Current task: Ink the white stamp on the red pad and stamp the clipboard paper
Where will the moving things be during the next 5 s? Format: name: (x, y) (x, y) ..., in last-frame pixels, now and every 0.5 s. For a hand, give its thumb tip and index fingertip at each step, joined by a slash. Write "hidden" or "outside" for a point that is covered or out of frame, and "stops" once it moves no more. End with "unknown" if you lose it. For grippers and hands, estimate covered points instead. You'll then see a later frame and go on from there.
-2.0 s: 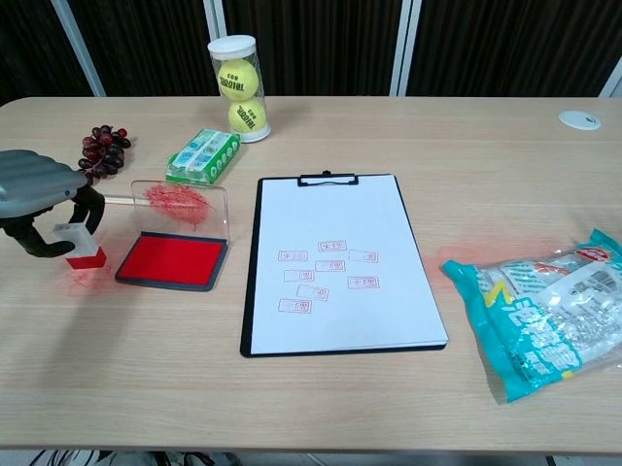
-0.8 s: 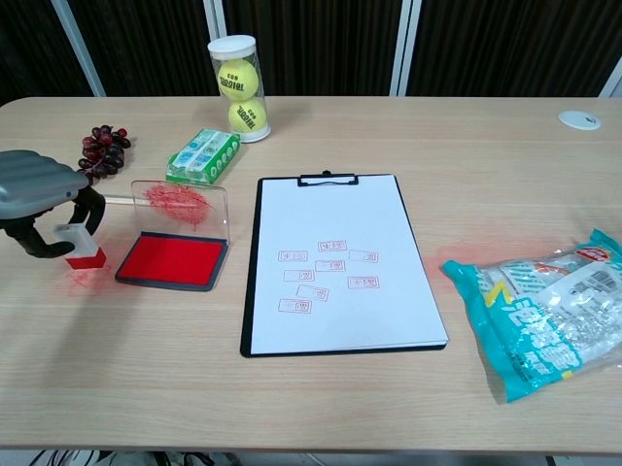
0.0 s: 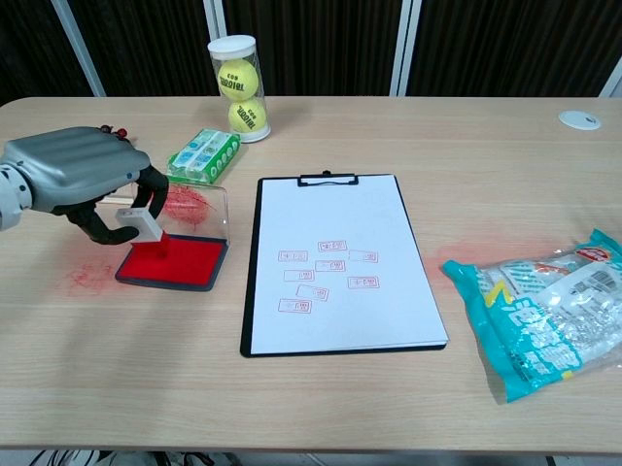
white stamp with red base: (143, 230) (159, 241) (162, 249) (162, 249) (162, 249) (158, 250) (163, 245) (172, 233) (225, 208) (273, 219) (300, 221)
gray robot hand with black fingers: (135, 232)/(135, 211) (154, 242)/(154, 220) (158, 251)/(157, 230) (159, 253)/(158, 231) (160, 254)/(159, 233) (155, 253)/(153, 232) (162, 251)/(158, 228) (170, 237)/(165, 214) (224, 212)/(221, 188) (271, 224)/(269, 200) (299, 226)/(297, 202)

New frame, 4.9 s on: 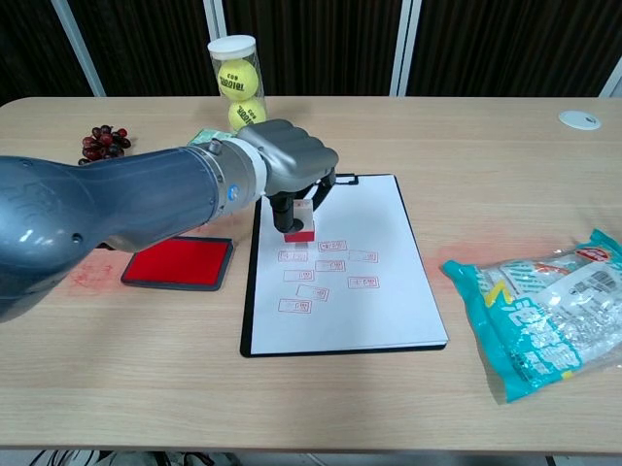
white stamp with red base: (299, 220) (302, 222) (300, 224) (294, 224) (294, 226) (294, 226) (294, 227) (296, 209) (277, 202) (181, 209) (112, 215)
gray robot hand with black fingers: (298, 226)/(296, 202) (302, 226)/(300, 204) (300, 229)/(299, 205) (295, 229)/(294, 206) (295, 231)/(294, 208) (295, 233)/(295, 210) (294, 232)/(294, 209) (296, 212)/(295, 188) (276, 204)/(274, 180) (179, 212)/(177, 187) (110, 218)/(109, 194)

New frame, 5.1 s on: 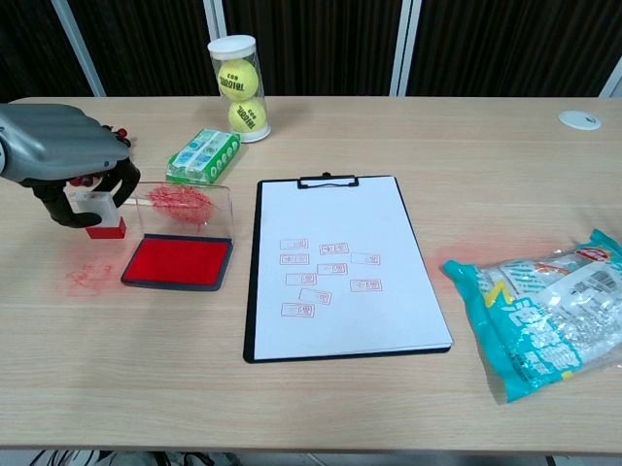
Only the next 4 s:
white stamp with red base: (100, 216) (87, 251) (78, 255) (74, 257) (70, 257) (67, 257) stops
gray robot hand with black fingers: (98, 219)/(98, 195) (84, 255)/(84, 232) (75, 259)/(75, 236) (70, 261)/(71, 237) (66, 261)/(68, 237) (63, 261)/(67, 236) (55, 263)/(80, 226) (36, 267)/(109, 205) (31, 171)/(48, 116)

